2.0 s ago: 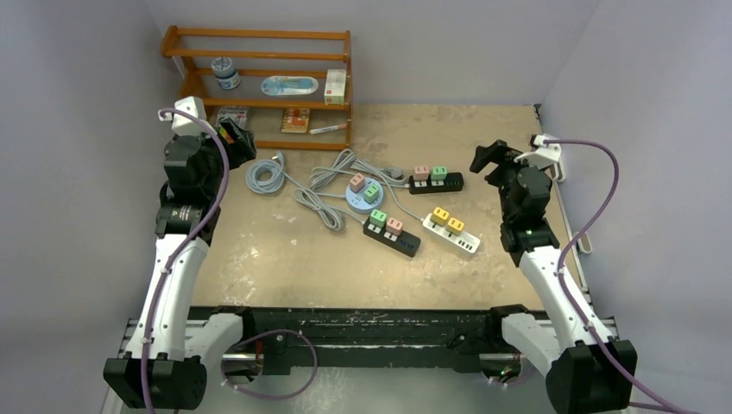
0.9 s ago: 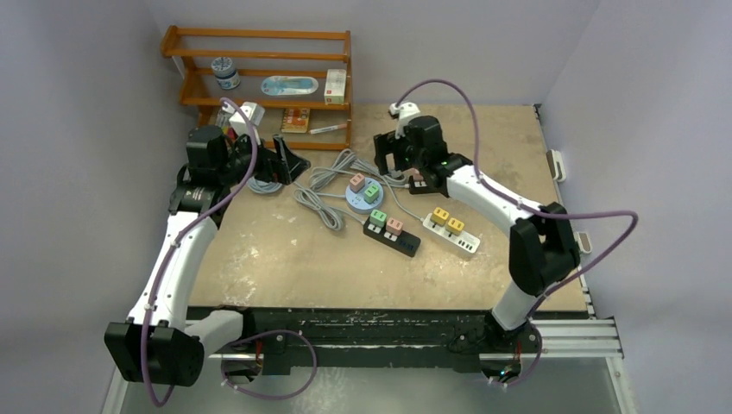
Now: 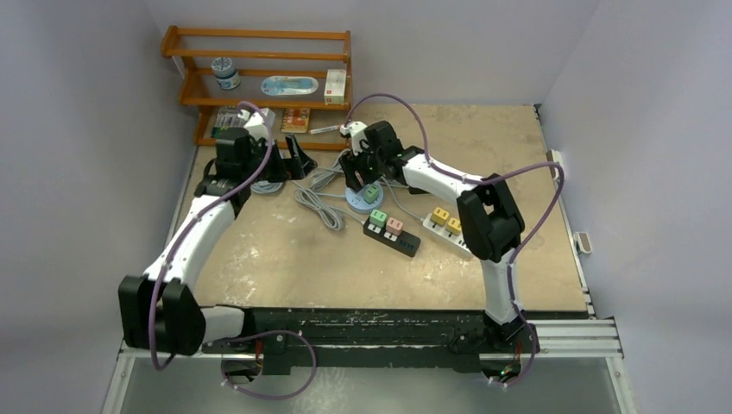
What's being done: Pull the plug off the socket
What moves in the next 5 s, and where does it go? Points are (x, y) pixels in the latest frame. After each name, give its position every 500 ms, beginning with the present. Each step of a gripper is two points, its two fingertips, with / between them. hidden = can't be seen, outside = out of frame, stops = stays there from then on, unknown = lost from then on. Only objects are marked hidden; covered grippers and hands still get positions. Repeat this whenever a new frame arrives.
round blue socket: (365, 196) (365, 196) (363, 173) (360, 160) (365, 167) (365, 167) (357, 173) (351, 177) stops
pink plug: hidden hidden hidden hidden hidden hidden hidden (374, 82) (387, 130) (391, 141) (404, 152)
green plug: (372, 193) (372, 193) (373, 171) (370, 159) (374, 166) (377, 168) (369, 172) (364, 175) (360, 181) stops
robot's left gripper: (289, 166)/(317, 164) (321, 190)/(348, 181) (329, 189)/(354, 177) (338, 185)/(361, 172) (355, 173)/(360, 168) (358, 170)/(363, 164) (347, 181)/(352, 175) (343, 185)/(348, 178) (338, 190)/(344, 184) stops
robot's right gripper: (348, 184)/(364, 171) (353, 184)/(362, 178) (354, 161)/(364, 156) (347, 144)/(357, 139) (350, 154)/(359, 148) (356, 148)/(365, 142) (348, 133)/(356, 126) (370, 78)/(380, 74) (382, 128)/(392, 126) (383, 140)/(399, 136) (386, 141)/(411, 134)

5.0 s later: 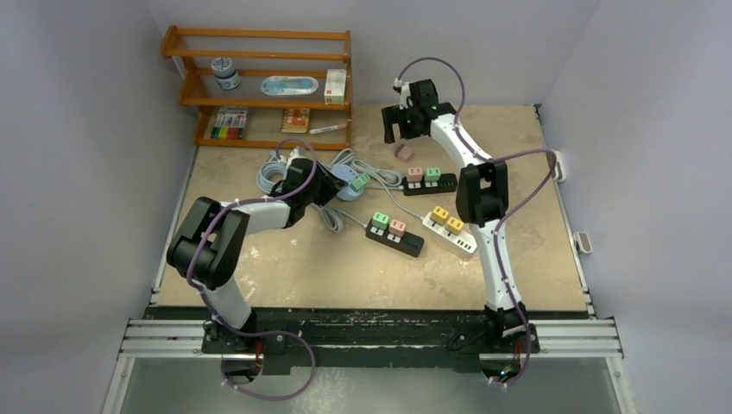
round blue socket: (348, 182) (348, 182) (348, 182) (348, 182) (348, 185) (350, 198) stops
pink plug: (404, 152) (404, 152) (404, 152) hidden (380, 136) stops
pink plug: (397, 228) (397, 228) (397, 228) (397, 228) (395, 227) (386, 225) stops
green plug: (360, 181) (360, 181) (360, 181) (360, 181) (359, 184) (356, 198) stops
black power strip: (430, 184) (430, 184) (430, 184) (430, 184) (430, 184) (430, 184) (430, 184) (430, 184) (428, 183) (420, 180) (407, 176)
black power strip: (395, 238) (395, 238) (395, 238) (395, 238) (393, 237) (385, 235) stops
white power strip with yellow plugs: (451, 233) (451, 233) (451, 233) (451, 233) (451, 233) (451, 233) (451, 233) (451, 233) (449, 232) (443, 228) (434, 227)
robot's left gripper: (338, 190)/(344, 185) (339, 190)/(345, 184) (339, 190)/(345, 185) (340, 191)/(346, 185) (340, 191)/(346, 185) (313, 206)/(334, 199) (308, 179)/(334, 173) (314, 176)/(340, 170) (323, 174)/(348, 167) (342, 175)/(365, 166) (358, 180)/(380, 170)
robot's right gripper: (386, 141)/(411, 134) (394, 141)/(418, 134) (397, 157)/(412, 152) (384, 148)/(394, 146) (374, 139)/(398, 135) (395, 146)/(416, 129) (411, 169)/(423, 152) (412, 177)/(420, 161) (411, 175)/(415, 166) (402, 168)/(406, 161) (378, 158)/(381, 152)

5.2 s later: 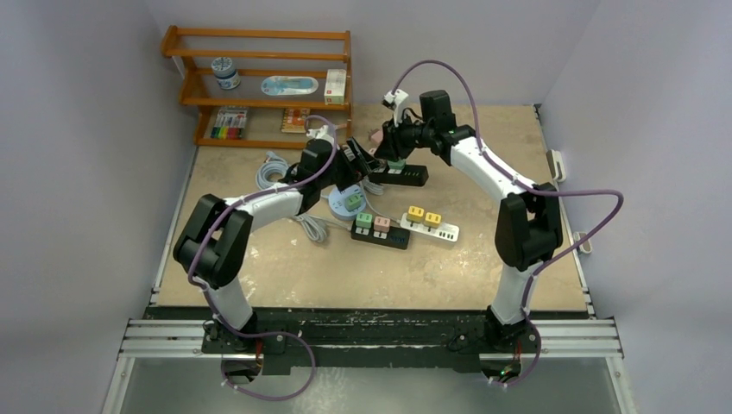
black power strip: (400, 174) (402, 181) (410, 190) (419, 199) (421, 201) (421, 201) (421, 201) hidden hidden hidden hidden
robot's left gripper: (363, 176)/(382, 164) (368, 179)/(380, 168) (360, 179)/(373, 169) (351, 182)/(367, 174) (348, 184)/(364, 175) (345, 185)/(361, 176) (327, 211)/(343, 205) (339, 234)/(354, 231) (343, 234)/(357, 232) (349, 229)/(363, 227) (358, 223)/(370, 219)
robot's right gripper: (374, 154)/(378, 149) (360, 139)/(364, 136) (406, 109)/(411, 107) (399, 134)/(403, 133) (398, 126)/(402, 125) (403, 123)/(418, 118) (387, 183)/(399, 163) (370, 226)/(376, 207) (374, 226)/(380, 212) (373, 220)/(375, 215) (369, 217)/(372, 211)

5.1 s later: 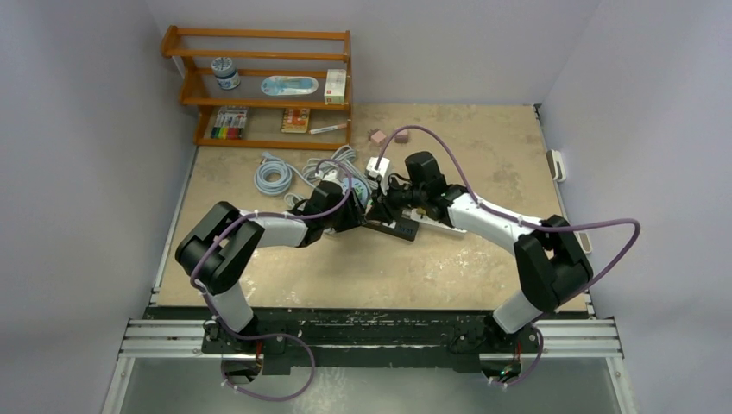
pink plug: hidden hidden (393, 142) (411, 133) (421, 136) (414, 133) (404, 131) (408, 132) stops
robot's left gripper: (359, 223)/(371, 219) (358, 222)/(370, 218) (347, 229)/(365, 224) (338, 219)/(361, 215) stops
robot's right gripper: (366, 215)/(368, 209) (383, 177)/(387, 171) (389, 129)/(393, 125) (408, 124)/(412, 122) (420, 127)/(424, 126) (412, 126)/(416, 126) (392, 131)/(403, 129) (404, 118)/(420, 115) (408, 129)/(416, 127) (397, 139)/(403, 139) (419, 107)/(427, 106)

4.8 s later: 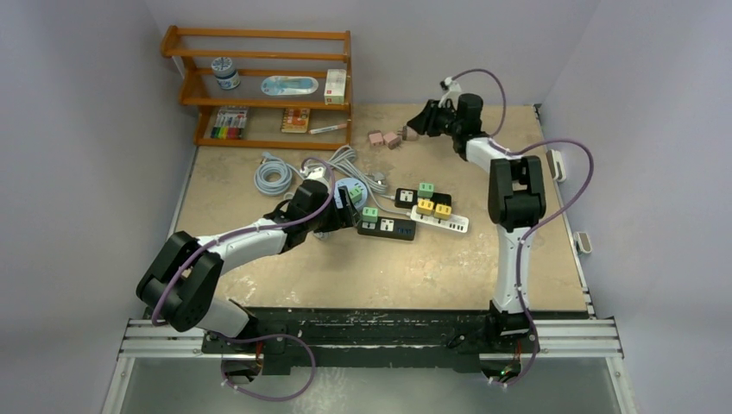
pink plug: (392, 141) (391, 141) (384, 147) (381, 151) (380, 152) (378, 151) (375, 148) hidden hidden hidden hidden
pink plug: (409, 133) (407, 133) (391, 136) hidden hidden hidden hidden hidden (390, 138) stops
robot's left gripper: (337, 220)/(360, 216) (337, 220)/(360, 216) (337, 221)/(360, 216) (337, 221)/(360, 216) (337, 220)/(360, 216) (337, 220)/(361, 215) (335, 218)/(357, 212) (325, 216)/(345, 206) (316, 209)/(336, 198) stops
robot's right gripper: (409, 123)/(415, 123) (414, 126)/(421, 126) (394, 134)/(399, 134) (400, 116)/(408, 113) (380, 158)/(391, 151) (382, 168)/(394, 161) (372, 156)/(385, 150) (375, 146)/(391, 137) (340, 199)/(353, 187) (341, 202)/(350, 194) (342, 201)/(352, 194)

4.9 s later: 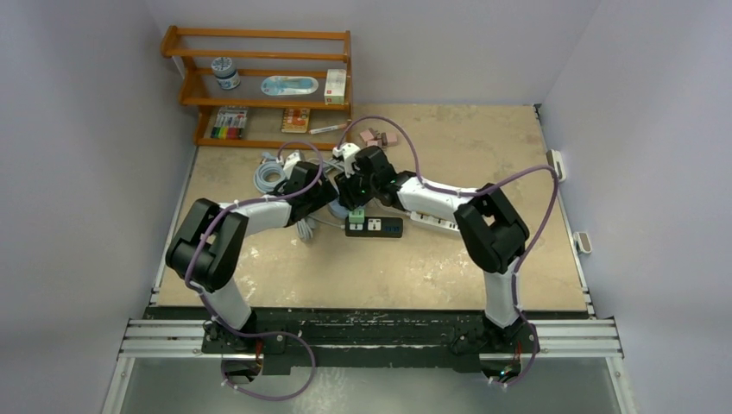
round blue socket: (347, 202) (347, 203) (352, 201) (350, 199) (342, 197) (337, 195) (333, 190) (329, 189) (316, 203) (311, 209) (310, 211)
green plug: hidden (352, 200) (356, 196) (352, 189) (343, 187) (340, 185) (340, 183) (340, 178) (345, 158) (385, 145) (439, 137)
robot's left gripper: (316, 206)/(335, 195) (319, 202)/(338, 191) (320, 201)/(338, 190) (324, 207)/(337, 191) (330, 202)/(329, 179) (329, 194)/(328, 188) (319, 190)/(321, 182) (310, 186)/(313, 178) (299, 188)/(304, 181) (292, 201)/(297, 194) (292, 201)/(298, 195)
robot's right gripper: (342, 201)/(352, 193) (344, 196)/(353, 190) (349, 193)/(357, 188) (341, 177)/(348, 171) (328, 181)/(335, 173) (326, 176)/(333, 168) (331, 177)/(339, 169) (333, 173)/(337, 170) (334, 159)/(343, 153) (379, 131)/(386, 129) (449, 120)/(459, 122)

